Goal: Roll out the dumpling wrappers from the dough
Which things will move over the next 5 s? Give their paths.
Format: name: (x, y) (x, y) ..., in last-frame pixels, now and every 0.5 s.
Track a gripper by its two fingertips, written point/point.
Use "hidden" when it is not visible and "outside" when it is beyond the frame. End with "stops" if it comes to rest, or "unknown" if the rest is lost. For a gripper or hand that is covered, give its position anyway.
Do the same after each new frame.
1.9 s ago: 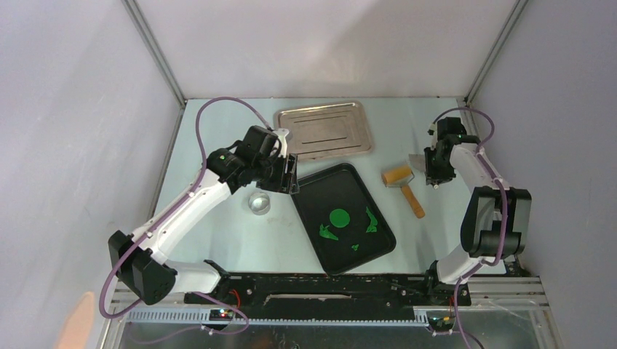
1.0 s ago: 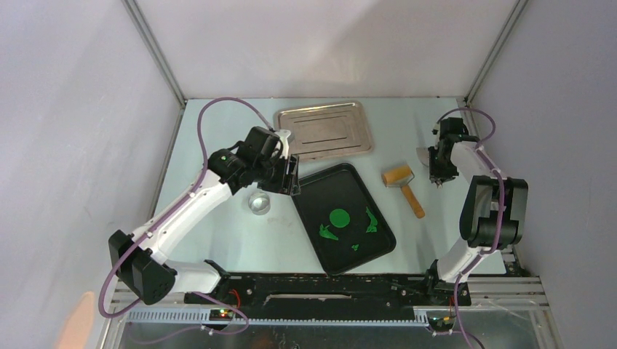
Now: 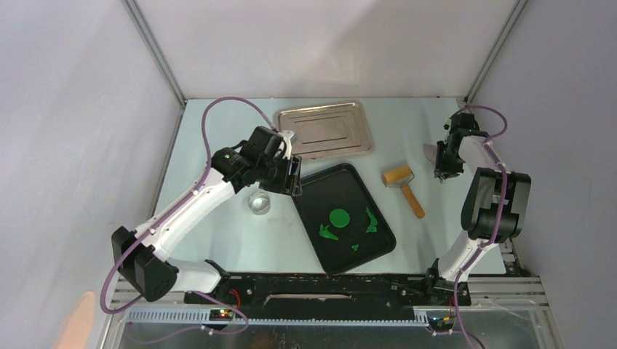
robot's right gripper: (438, 175)/(444, 176) (438, 176)/(446, 177) (437, 176)/(447, 177) (441, 173)/(453, 176) (432, 188)/(446, 194) (435, 188)/(437, 188) (430, 185)/(433, 186) (424, 180)/(427, 181) (428, 177)/(432, 178) stops

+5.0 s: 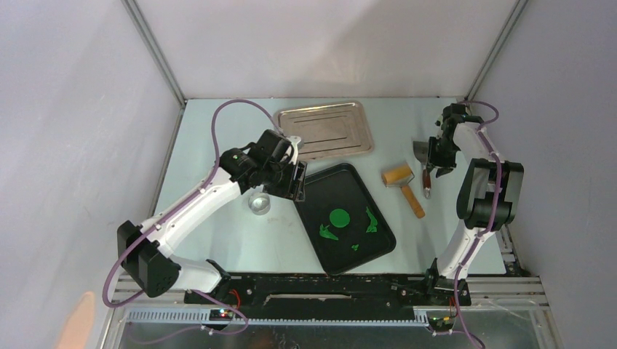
metal scraper with wooden handle: (424, 164) (425, 164) (425, 164) (432, 162) (391, 151) (362, 154) (352, 155) (349, 155) (343, 156) (339, 150) (338, 151)
robot's left gripper: (287, 194)/(303, 198) (287, 194)/(304, 198) (287, 194)/(304, 198) (287, 192)/(304, 196) (309, 163)/(328, 163) (335, 166)/(349, 161) (350, 169)/(359, 162) (359, 165)/(359, 165) (350, 166)/(350, 165) stops
robot's right gripper: (429, 174)/(436, 175) (420, 181)/(441, 188) (421, 182)/(436, 188) (430, 182)/(433, 183) (392, 164)/(397, 164) (363, 177)/(368, 176) (357, 177)/(362, 176) (355, 177)/(362, 176) (350, 178)/(367, 173) (349, 169)/(357, 168) (343, 166)/(354, 164)

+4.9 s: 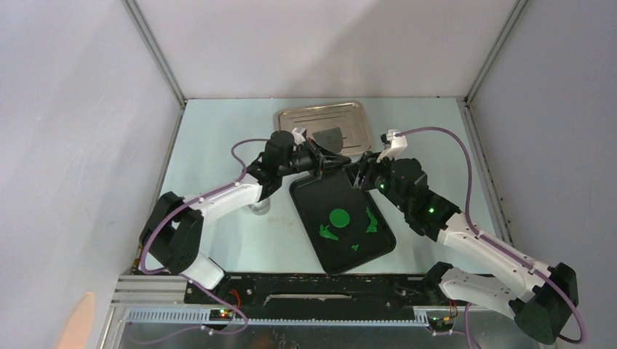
metal scraper with wooden handle: (338, 151) (337, 152) (334, 151) (332, 150) (331, 149) (331, 148) (332, 151) (355, 173) (360, 187) (388, 173) (421, 167)
robot's left gripper: (349, 161)/(349, 161) (346, 162)/(346, 162) (342, 159)/(343, 159) (342, 159)/(342, 158) (342, 157)/(342, 157) (341, 157)/(341, 157) (340, 161)/(341, 152) (329, 180)/(335, 165) (318, 191)/(326, 179) (307, 192)/(315, 179) (306, 192)/(315, 178)
robot's right gripper: (344, 166)/(355, 164) (343, 166)/(352, 165) (342, 171)/(354, 169) (341, 168)/(352, 167) (338, 168)/(348, 167) (339, 165)/(346, 164) (340, 164)/(346, 163) (370, 168)/(377, 168) (371, 178)/(378, 177) (399, 165)/(406, 164) (438, 155)/(444, 157)

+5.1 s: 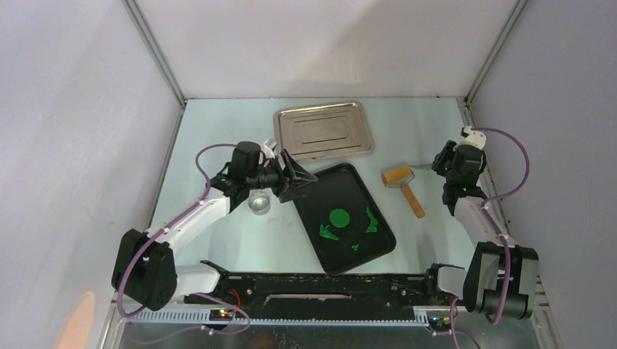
metal scraper with wooden handle: (430, 166) (433, 169) (431, 173) (429, 176) (430, 177) (427, 178) (424, 179) (426, 177) (417, 168) (381, 183) (366, 226)
robot's left gripper: (307, 192)/(316, 179) (310, 191)/(320, 178) (310, 194)/(319, 182) (310, 194)/(319, 182) (311, 194)/(320, 182) (310, 195)/(319, 183) (309, 197)/(318, 185) (309, 197)/(318, 185) (308, 197)/(317, 185) (283, 186)/(297, 177) (278, 197)/(293, 189)
robot's right gripper: (439, 156)/(446, 158) (435, 174)/(441, 177) (423, 188)/(428, 191) (419, 195)/(432, 200) (422, 188)/(434, 191) (421, 194)/(433, 196) (420, 197)/(427, 198) (423, 197)/(429, 198) (427, 178)/(434, 180) (386, 210)/(393, 208) (382, 247)/(388, 244)

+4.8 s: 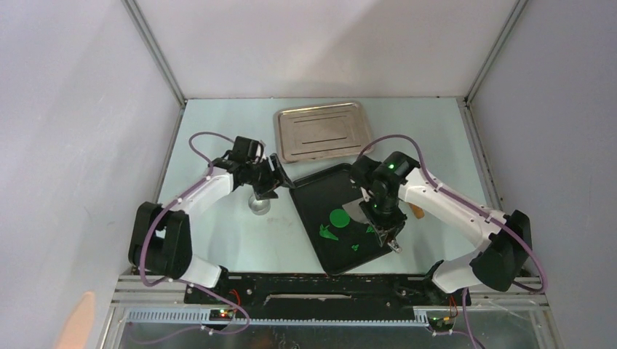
metal scraper with wooden handle: (367, 221) (364, 238) (363, 241) (362, 243) (359, 242) (356, 243) (354, 242) (354, 241) (347, 239) (349, 238) (354, 237)
robot's left gripper: (278, 195)/(293, 186) (282, 200)/(297, 194) (286, 204)/(299, 200) (288, 202)/(302, 198) stops
robot's right gripper: (383, 242)/(389, 239) (381, 257)/(387, 254) (379, 259)/(385, 255) (379, 260)/(385, 256) (374, 257)/(380, 253) (372, 258)/(378, 255) (370, 259)/(376, 256) (370, 258)/(376, 255) (361, 256)/(367, 253) (364, 253)/(369, 250) (371, 253)/(377, 249)

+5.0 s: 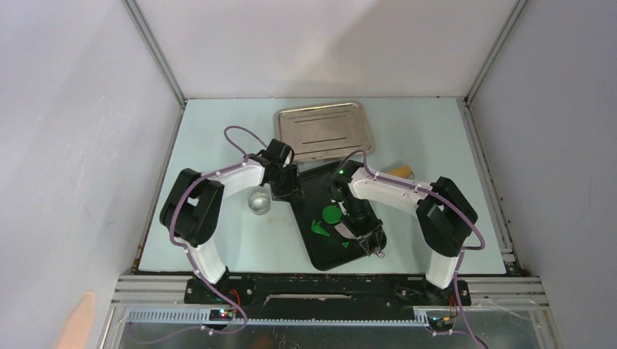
metal scraper with wooden handle: (355, 237) (350, 237) (347, 236) (344, 236) (342, 239) (340, 241) (339, 239) (340, 239) (343, 238) (346, 236) (343, 233)
robot's right gripper: (371, 253)/(377, 249) (368, 254)/(373, 250) (364, 251)/(369, 247) (359, 249)/(364, 246) (359, 255)/(365, 252) (357, 259)/(362, 256) (353, 253)/(359, 250) (355, 255)/(360, 251) (360, 254)/(366, 251) (362, 252)/(367, 248) (358, 248)/(364, 245)

